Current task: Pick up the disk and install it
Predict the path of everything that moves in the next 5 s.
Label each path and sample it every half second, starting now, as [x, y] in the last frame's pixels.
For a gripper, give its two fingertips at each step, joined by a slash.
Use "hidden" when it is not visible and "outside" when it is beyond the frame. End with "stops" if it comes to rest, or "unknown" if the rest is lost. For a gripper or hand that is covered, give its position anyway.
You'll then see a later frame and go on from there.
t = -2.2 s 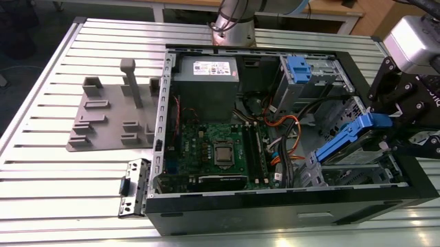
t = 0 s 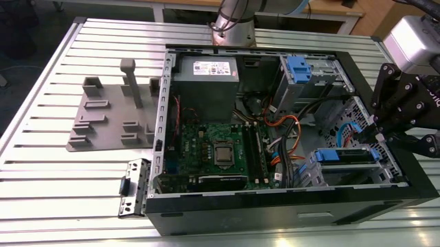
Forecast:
gripper: [366, 136]/[368, 141] [367, 138]/[367, 138] [367, 138]/[367, 138] [368, 140]/[369, 140] [371, 143]/[371, 143] [373, 146]/[373, 146] [375, 147]/[375, 147] [382, 147]/[382, 147] stops

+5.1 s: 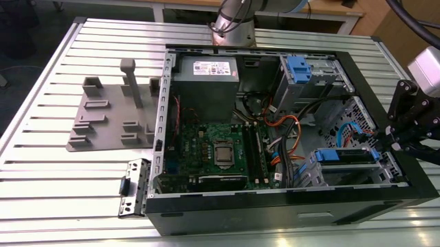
gripper: [383, 147]/[383, 147] [381, 142]/[385, 152] [379, 138]/[387, 156] [379, 137]/[387, 156] [379, 137]/[387, 155] [377, 134]/[385, 153] [375, 130]/[383, 148] [373, 127]/[381, 144] [371, 126]/[379, 143] [370, 124]/[377, 141] [371, 123]/[378, 139]

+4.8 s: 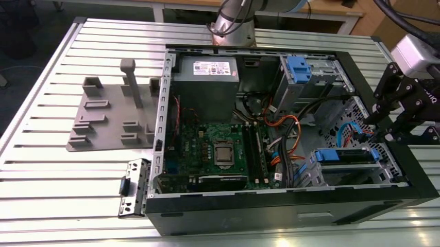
gripper: [370, 123]/[377, 140] [373, 123]/[381, 139] [376, 126]/[383, 142] [377, 129]/[385, 145] [379, 131]/[387, 147] [379, 131]/[388, 147] [380, 131]/[389, 147] [380, 131]/[389, 147] [380, 131]/[389, 147] [383, 137]/[386, 142] [383, 138]/[385, 141]

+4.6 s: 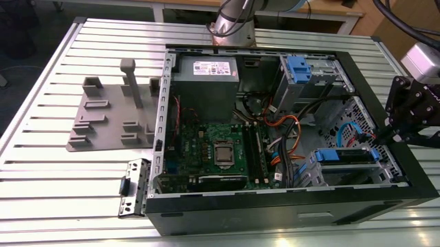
red power cable with black connector: [361, 139] [359, 139] [358, 139] [357, 138] [355, 138] [354, 138] stops
gripper: [383, 138]/[385, 141] [383, 138]/[385, 141] [383, 138]/[385, 141] [380, 138]/[382, 141] [375, 138]/[377, 142] [374, 139]/[375, 142] [372, 139]/[374, 142] [370, 139]/[372, 143] [369, 140]/[371, 144] [369, 141]/[371, 145] [368, 143]/[370, 147]

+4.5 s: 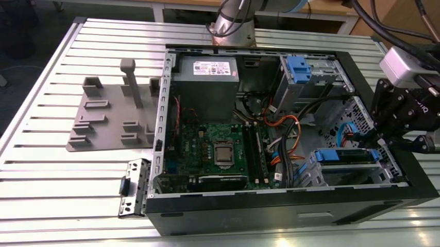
gripper: [369, 141]/[371, 145] [368, 143]/[370, 147] [368, 144]/[370, 148] [368, 145]/[369, 149] [368, 146]/[369, 150] [367, 147]/[369, 151] [367, 149]/[369, 153] [367, 151]/[369, 154] [366, 149]/[368, 153] stops

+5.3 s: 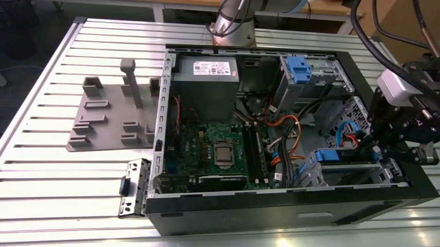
gripper: [365, 146]/[366, 150] [364, 146]/[365, 149] [363, 147]/[365, 150] [362, 148]/[364, 151] [362, 148]/[363, 152] [361, 148]/[363, 152] [361, 146]/[364, 154] [364, 144]/[367, 151] [368, 140]/[372, 148] [369, 141]/[371, 146] [374, 143]/[374, 144]

